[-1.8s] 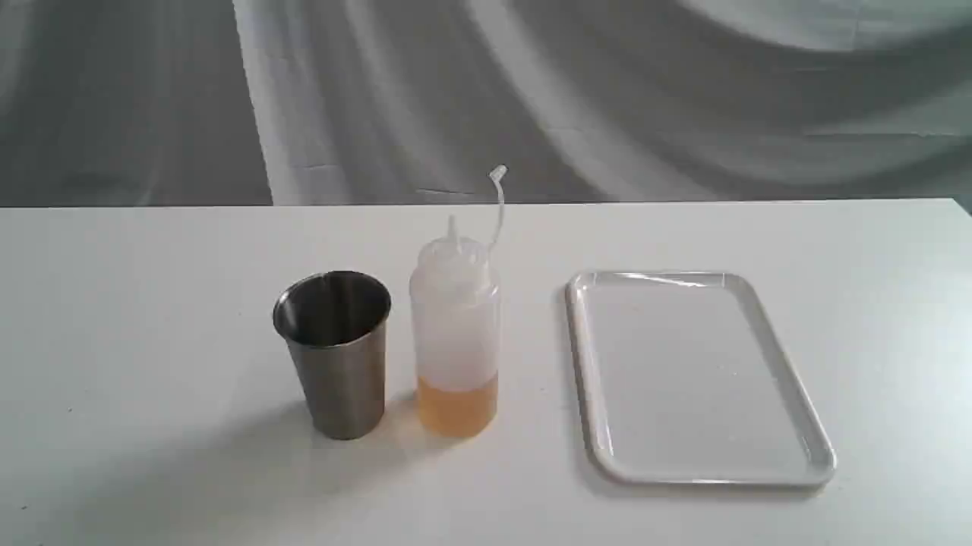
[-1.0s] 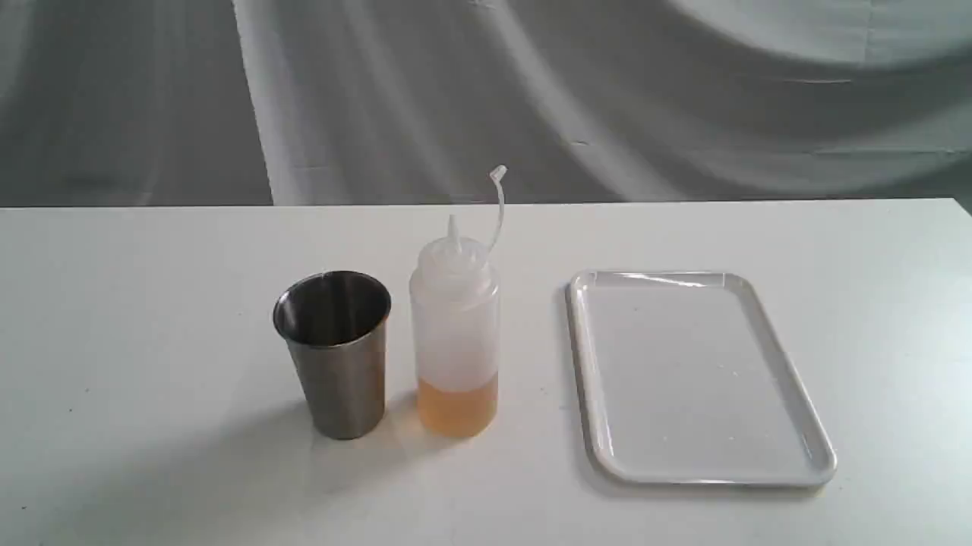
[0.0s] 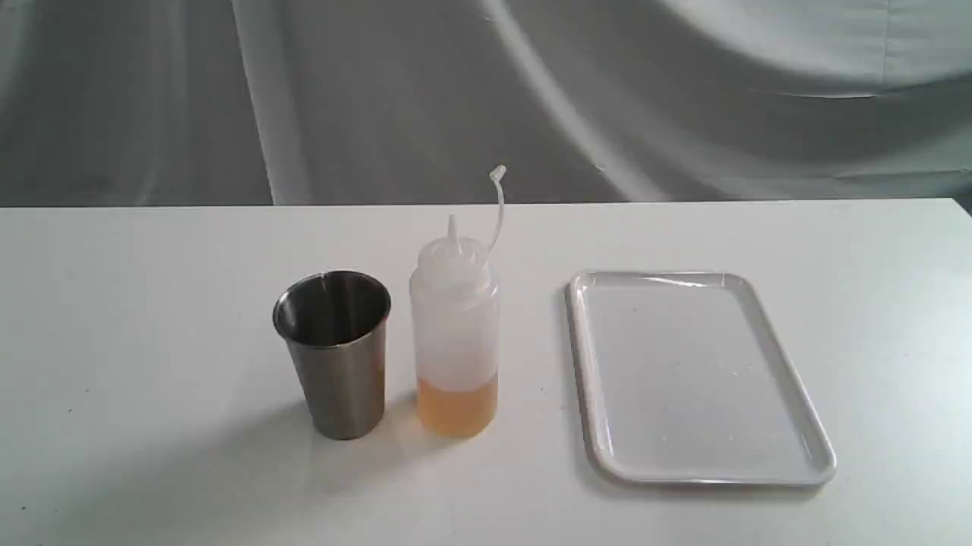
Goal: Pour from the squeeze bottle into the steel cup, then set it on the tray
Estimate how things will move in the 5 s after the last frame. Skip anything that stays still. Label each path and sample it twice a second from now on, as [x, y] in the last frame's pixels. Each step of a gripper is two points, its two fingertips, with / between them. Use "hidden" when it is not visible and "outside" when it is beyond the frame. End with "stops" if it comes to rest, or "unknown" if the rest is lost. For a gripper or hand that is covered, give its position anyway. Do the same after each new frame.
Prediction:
robot's right gripper: outside outside [523, 150]/[523, 150] [512, 171]/[512, 171] [509, 174]/[509, 174] [511, 274]/[511, 274] [532, 352]/[532, 352] [531, 370]/[533, 369] [485, 413]/[564, 356] [444, 394]/[522, 342] [420, 370]/[498, 324]

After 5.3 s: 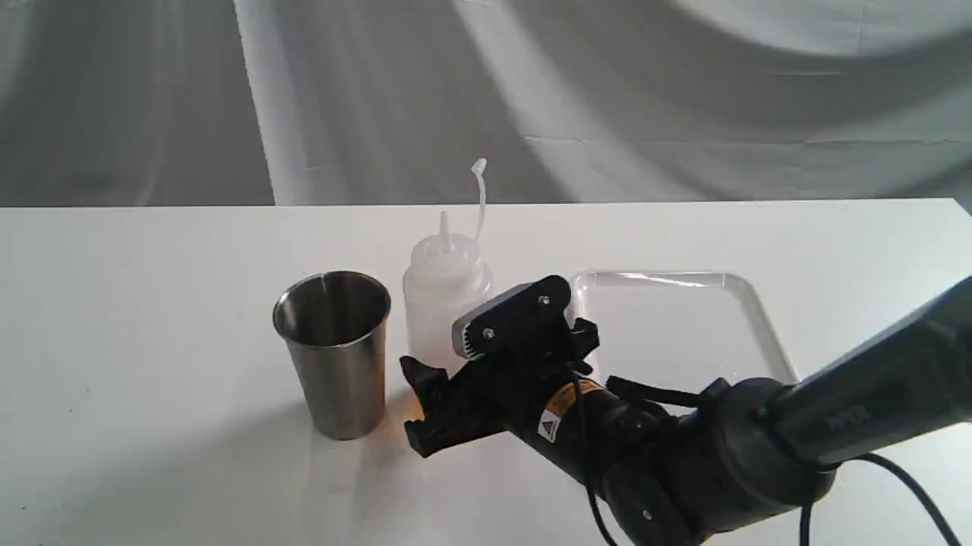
translucent squeeze bottle with amber liquid: [450, 334] [450, 334] [451, 334] [475, 321] [518, 254] [531, 234] [535, 246] [538, 259] [538, 272] [535, 268] [531, 262]
robot's right gripper: [412, 365]/[488, 322] [404, 351]/[480, 312] [409, 347]/[475, 313] [425, 343]/[493, 309] [470, 249]/[545, 209] [481, 299]/[542, 235] [470, 304]/[506, 228] [519, 313]/[538, 230] [531, 323]/[541, 241] [537, 312]/[542, 230] [528, 310]/[530, 229]

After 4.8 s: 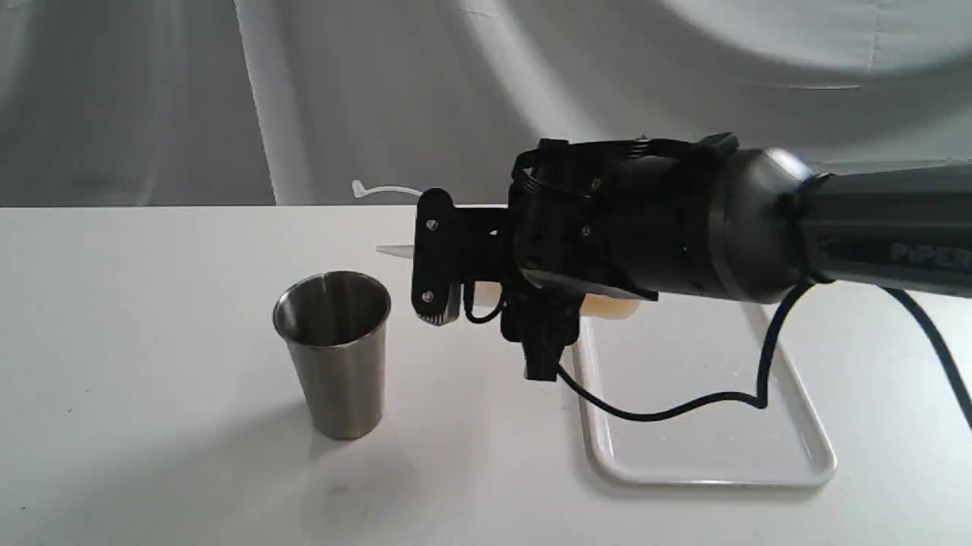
translucent squeeze bottle with amber liquid: [532, 264] [530, 259] [495, 246] [497, 232] [486, 206] [473, 177] [465, 152] stops
robot's right gripper: [530, 309]/[535, 227] [528, 303]/[529, 223] [504, 286]/[500, 207] [519, 268]/[503, 189] [518, 244]/[491, 167] [502, 190]/[457, 122] [492, 166]/[440, 103] stops

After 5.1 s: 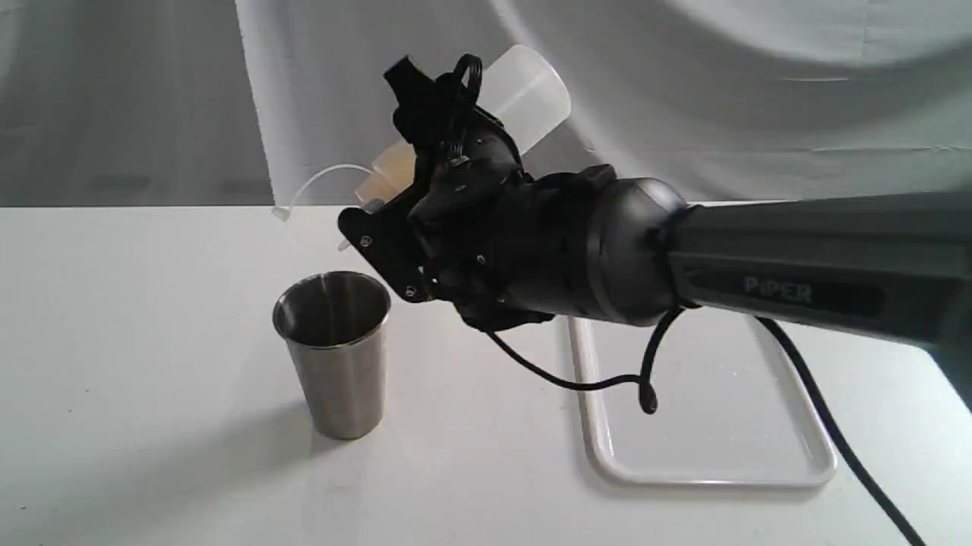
translucent squeeze bottle with amber liquid: [460, 147] [462, 149] [474, 174] [473, 183] [473, 192] [473, 201] [475, 210] [503, 198] [559, 159] [741, 184] [740, 285]
robot's right gripper: [488, 167]/[438, 101] [486, 172]/[442, 103] [488, 207]/[463, 130] [485, 220]/[471, 140] [476, 222]/[483, 141] [463, 236]/[503, 166] [451, 237]/[518, 193] [456, 233]/[530, 200] [522, 162]/[607, 134] [686, 181]/[787, 178] [691, 281]/[784, 279]

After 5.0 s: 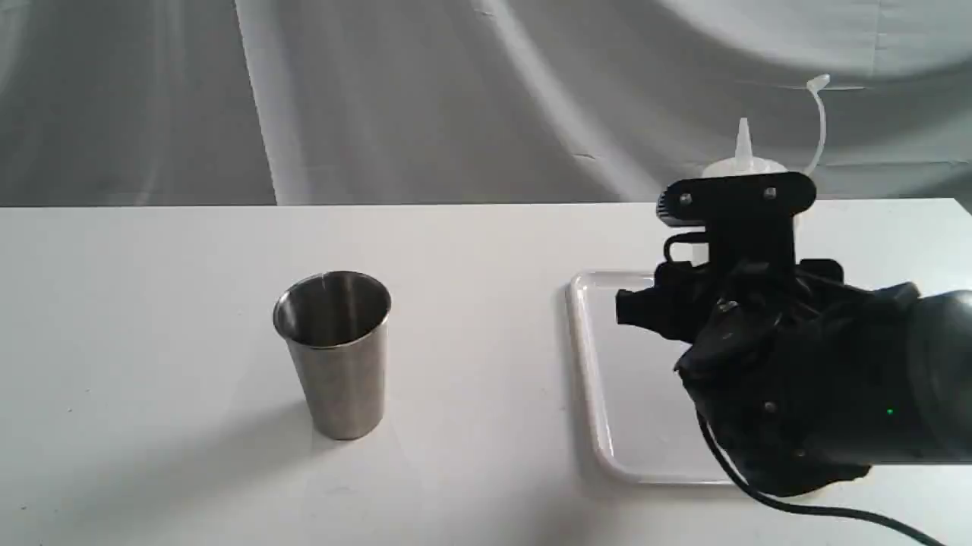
translucent squeeze bottle with amber liquid: [740, 285] [691, 260] [670, 267] [663, 272] [660, 282] [659, 290] [659, 293] [664, 295] [681, 301] [690, 305] [691, 306]
robot's right gripper: [691, 281]/[784, 279] [644, 240]/[729, 240] [635, 269]/[714, 267] [625, 277]/[701, 275] [625, 289]/[700, 286] [625, 291]/[700, 285] [615, 293]/[698, 280] [614, 299]/[707, 288] [615, 306]/[728, 297] [646, 289]/[764, 294] [653, 280]/[772, 286]

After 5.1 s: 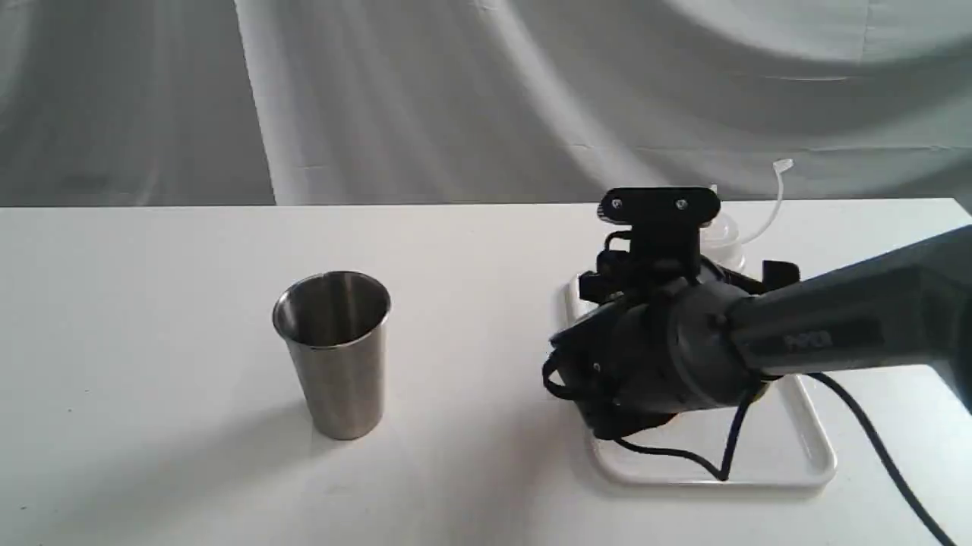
robot's right gripper: [653, 268]/[774, 276] [670, 179]/[805, 191] [725, 55]/[894, 56] outside outside outside outside outside outside [919, 310]/[919, 310] outside

